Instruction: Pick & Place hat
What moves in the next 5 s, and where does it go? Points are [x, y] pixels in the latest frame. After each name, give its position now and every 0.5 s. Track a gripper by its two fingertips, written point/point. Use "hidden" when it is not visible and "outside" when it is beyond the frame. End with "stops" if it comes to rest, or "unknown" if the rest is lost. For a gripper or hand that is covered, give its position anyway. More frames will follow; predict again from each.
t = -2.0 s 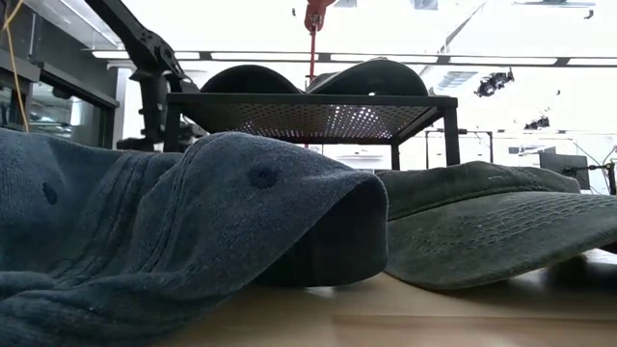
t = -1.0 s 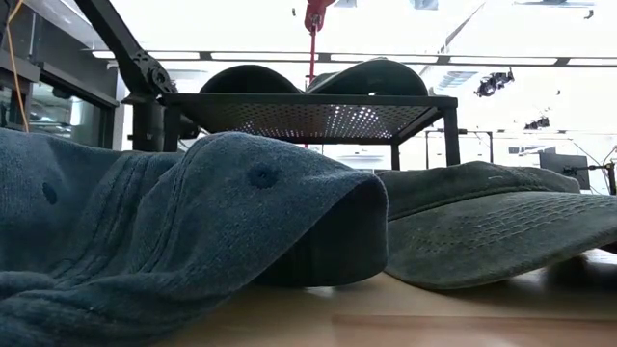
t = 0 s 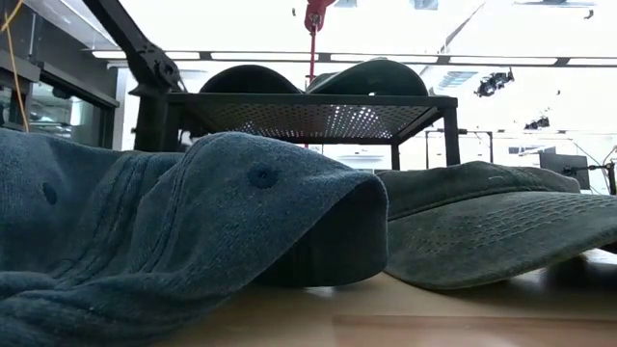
dark baseball cap: hidden [150, 160] [185, 83] [217, 30] [240, 17] [255, 25] [269, 32] [274, 42] [264, 55] [261, 61] [261, 65]
robot's left gripper: [148, 200]/[148, 200] [155, 129]/[155, 129] [177, 48]/[177, 48] outside outside outside outside [265, 13]/[265, 13] [252, 42]/[252, 42] [242, 70]/[242, 69] [258, 63]/[258, 63]

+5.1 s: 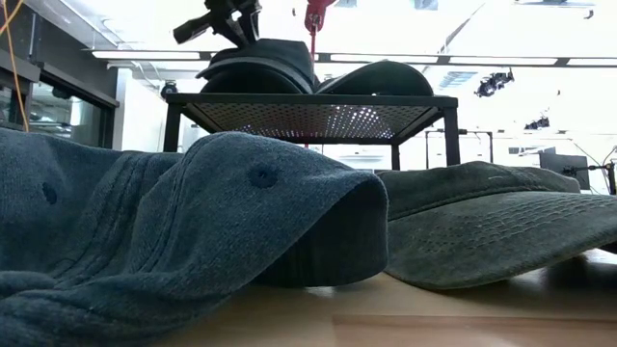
dark baseball cap: [260, 66] [262, 68] [267, 65] stops
robot's left gripper: [260, 62]/[260, 62] [262, 67]/[262, 67] [271, 62]/[279, 58] [269, 63]/[279, 58] [268, 69]/[278, 65] [272, 68]/[282, 62] [260, 76]/[276, 67] [254, 73]/[272, 60] [248, 68]/[267, 56] [247, 67]/[265, 56] [256, 42]/[273, 27]

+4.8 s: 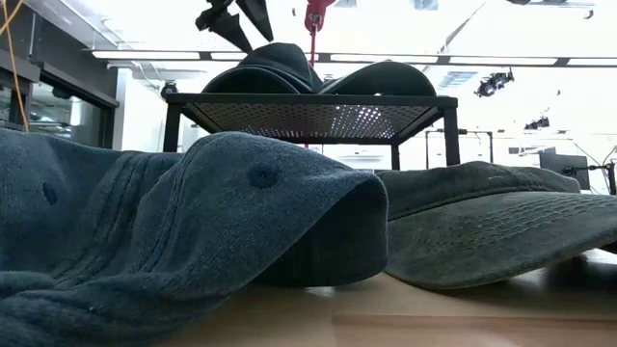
olive green baseball cap: [494, 224] [494, 224] [494, 224] [494, 224] [494, 224] [494, 224] [491, 225] [496, 229] [526, 240] [528, 206] [497, 82]
robot's left gripper: [251, 52]/[269, 39] [257, 31]/[274, 13] [253, 13]/outside [250, 4]/outside [244, 9]/outside [242, 10]/outside [242, 10]/outside [240, 11]/outside stops
robot's right gripper: outside outside [462, 1]/[486, 38] [427, 121]/[473, 150] [414, 171]/[459, 190] [433, 183]/[478, 197] [438, 238]/[484, 246] [473, 268]/[513, 272] [597, 292]/[599, 292] [552, 165]/[553, 165] [503, 23]/[503, 24]

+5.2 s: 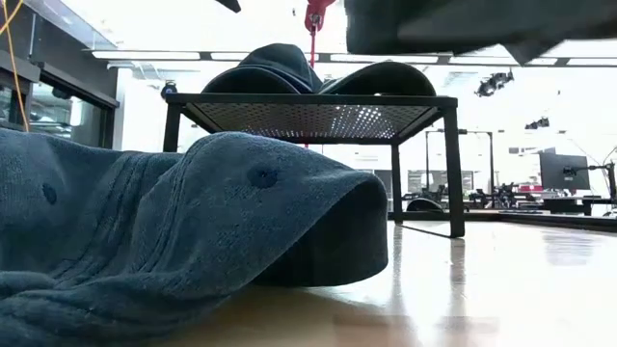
olive green baseball cap: [482, 17] [463, 2] [415, 3] [368, 12] [353, 30] [348, 52] [353, 64] [356, 67] stops
robot's left gripper: [237, 12]/outside [251, 4]/outside outside outside outside outside outside outside outside outside outside
robot's right gripper: outside outside outside outside [362, 11]/[362, 11] [367, 46]/[367, 46] [368, 73]/[368, 73] [364, 75]/[371, 77] [367, 41]/[384, 50] outside/[399, 0] outside

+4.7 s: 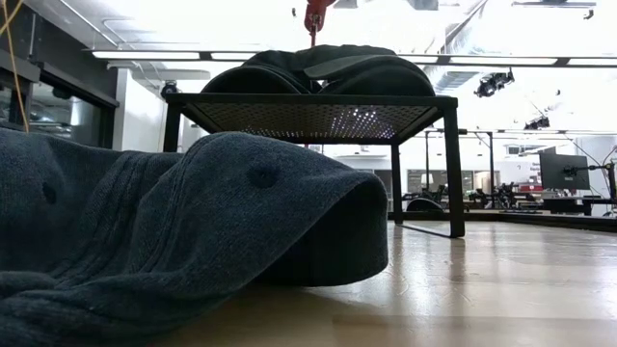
robot's left gripper: outside outside outside [192, 2]/outside [131, 27]/[142, 4] [29, 81]/[41, 60] outside outside outside outside outside

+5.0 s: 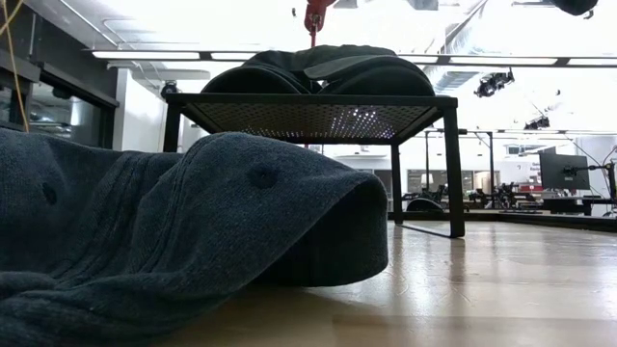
robot's right gripper: outside outside outside outside outside/[506, 4] outside/[507, 3] outside/[507, 2] outside/[514, 1] outside outside outside

